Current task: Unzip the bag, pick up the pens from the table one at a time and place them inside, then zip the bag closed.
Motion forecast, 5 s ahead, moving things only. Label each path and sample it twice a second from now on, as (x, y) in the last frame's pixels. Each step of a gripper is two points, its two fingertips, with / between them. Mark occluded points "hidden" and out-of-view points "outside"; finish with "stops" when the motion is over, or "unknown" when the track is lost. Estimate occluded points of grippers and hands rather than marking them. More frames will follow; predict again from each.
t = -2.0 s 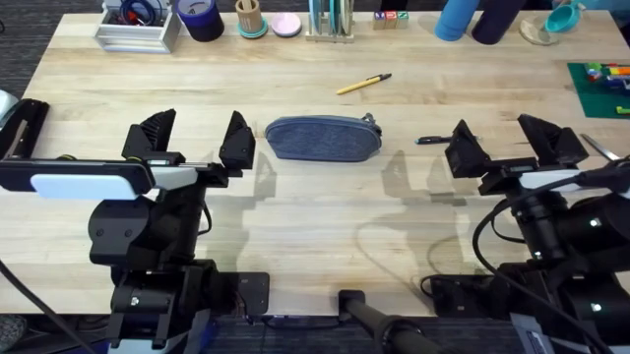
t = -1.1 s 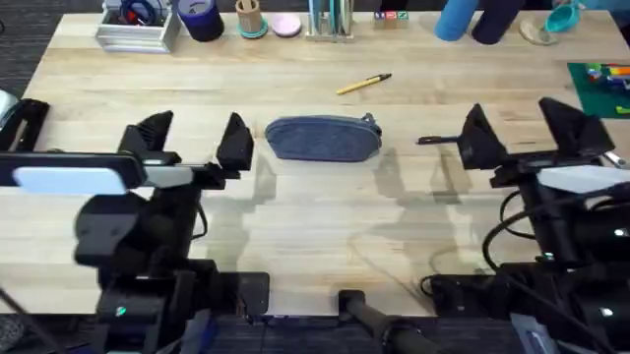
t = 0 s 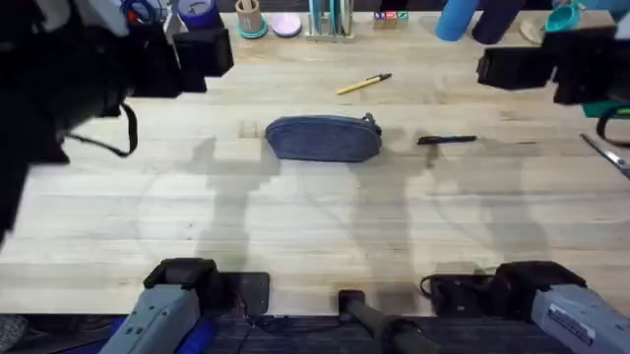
robot's left gripper: (139, 41)/(209, 40) (178, 63)/(235, 62) (180, 74)/(236, 73) (180, 61)/(231, 80) (206, 33)/(243, 67) (239, 49)/(260, 82) (263, 65)/(275, 100) (281, 97)/(285, 135) (284, 109)/(285, 139) (284, 123)/(284, 124) (284, 123)/(284, 124)
robot's right gripper: (486, 62)/(548, 57) (460, 68)/(516, 64) (460, 70)/(515, 67) (460, 70)/(515, 67) (460, 70)/(515, 67) (460, 70)/(515, 66) (460, 70)/(515, 66) (460, 70)/(515, 66) (460, 70)/(515, 66) (460, 70)/(515, 66) (452, 47)/(497, 67)

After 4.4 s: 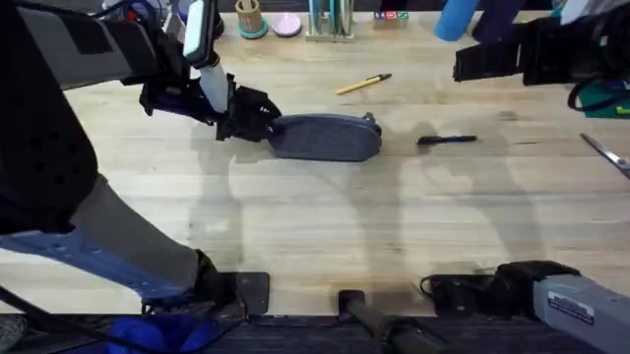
robot's right gripper: (460, 70)/(515, 66) (453, 57)/(502, 71) (440, 31)/(481, 59) (410, 62)/(460, 80) (372, 106)/(418, 117) (355, 109)/(398, 119) (352, 112)/(395, 119) (361, 115)/(384, 119) (373, 118)/(373, 118) (373, 112)/(373, 112) (368, 107)/(369, 107)

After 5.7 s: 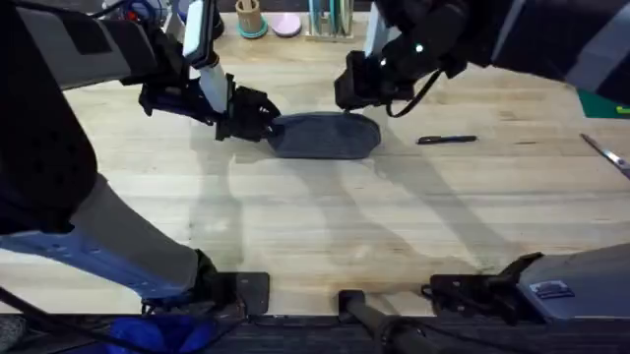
robot's left gripper: (284, 124)/(284, 124) (285, 124)/(285, 124) (285, 124)/(285, 124) (285, 124)/(285, 124) (284, 124)/(284, 124) (284, 124)/(284, 124) (284, 124)/(284, 124) (285, 124)/(285, 124) (284, 124)/(284, 124) (285, 124)/(285, 124) (285, 105)/(285, 143)
robot's right gripper: (345, 103)/(345, 103) (323, 108)/(323, 108) (309, 98)/(309, 98) (291, 99)/(291, 99) (284, 98)/(285, 98) (273, 97)/(273, 97) (268, 101)/(268, 101) (274, 100)/(274, 100) (258, 95)/(305, 96) (266, 88)/(312, 87) (298, 67)/(346, 66)

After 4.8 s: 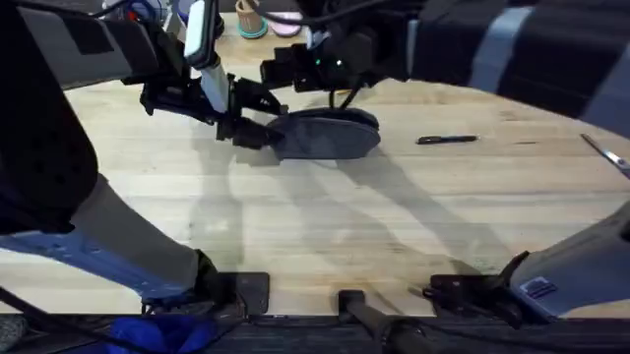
robot's left gripper: (285, 116)/(285, 132) (283, 103)/(283, 143) (263, 81)/(267, 119) (241, 31)/(251, 72) (271, 26)/(291, 54) (232, 29)/(274, 49) (214, 57)/(262, 80) stops
robot's right gripper: (282, 81)/(329, 78) (317, 47)/(368, 47) (345, 56)/(395, 53) (376, 51)/(432, 42) (413, 63)/(470, 43) (416, 65)/(470, 41) (430, 64)/(448, 54) (421, 73)/(421, 73) (403, 79)/(403, 79) (387, 92)/(387, 92) (372, 110)/(372, 110)

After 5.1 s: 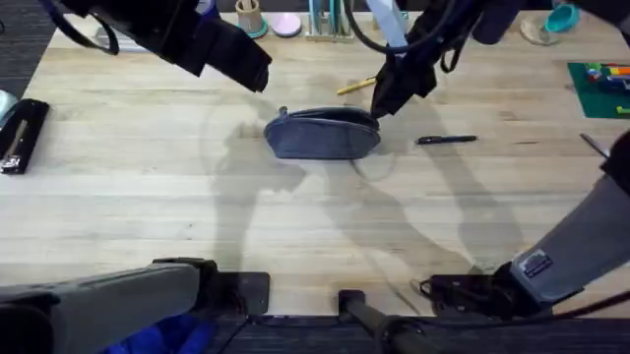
robot's right gripper: (370, 113)/(370, 113) (360, 123)/(360, 123) (351, 126)/(351, 126) (346, 132)/(346, 132) (346, 133)/(346, 131) (344, 148)/(345, 119) (343, 146)/(346, 117) (356, 109)/(368, 70) (414, 65)/(449, 23) (459, 58)/(516, 33) (454, 61)/(514, 57)

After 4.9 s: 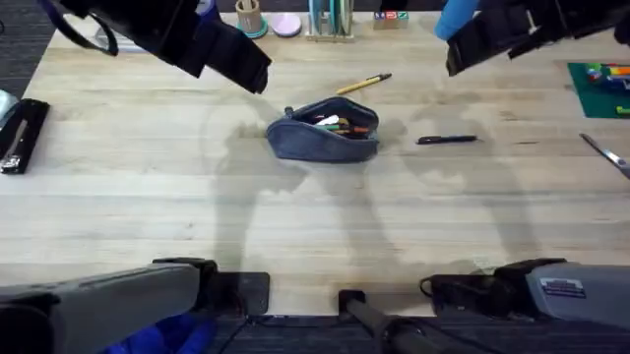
black pen: (447, 140) (447, 140) (447, 140) (447, 140) (447, 140) (447, 139) (445, 136) (444, 133) (446, 133) (463, 117) (488, 93)
robot's right gripper: (454, 66)/(510, 51) (488, 40)/(550, 74) (485, 66)/(530, 108) (460, 104)/(489, 143) (443, 112)/(467, 147) (436, 117)/(459, 149) (441, 125)/(456, 146) (445, 133)/(446, 134) (446, 133)/(446, 133) (469, 122)/(469, 122) (510, 58)/(510, 58)

